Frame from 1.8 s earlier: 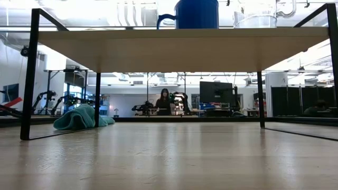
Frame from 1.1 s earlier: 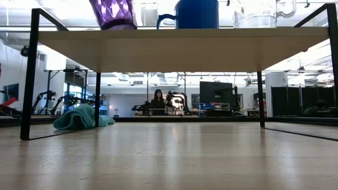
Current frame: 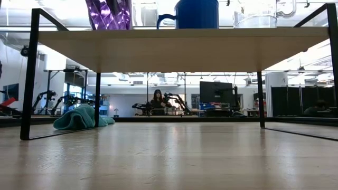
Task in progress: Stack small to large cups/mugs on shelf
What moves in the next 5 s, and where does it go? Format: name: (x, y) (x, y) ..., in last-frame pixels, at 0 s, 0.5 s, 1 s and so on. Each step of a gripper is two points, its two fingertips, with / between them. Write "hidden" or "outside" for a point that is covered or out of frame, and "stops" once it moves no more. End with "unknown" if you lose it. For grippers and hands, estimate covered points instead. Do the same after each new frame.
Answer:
left gripper: (112, 13)/(127, 15) (119, 10)/(128, 11) outside outside outside outside outside outside outside outside outside

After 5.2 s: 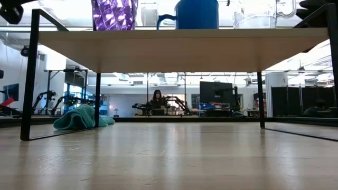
left gripper: outside outside (66, 14)/(64, 7) (76, 26)/(74, 20) (82, 35)/(81, 29) (82, 45)/(81, 39) (81, 52)/(80, 46) stops
right gripper: (296, 12)/(299, 4) (292, 15)/(295, 7) (287, 22)/(290, 14) (281, 38)/(283, 31) (280, 47)/(283, 41) (280, 47)/(283, 41) (280, 47)/(283, 41) (278, 50)/(280, 43) stops

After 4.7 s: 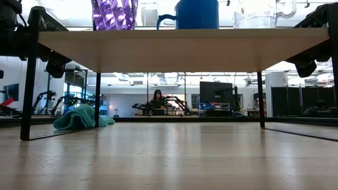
right gripper: (277, 52)/(279, 45) (278, 51)/(280, 44) (281, 46)/(284, 40) (284, 44)/(286, 37) (287, 44)/(289, 37) stops

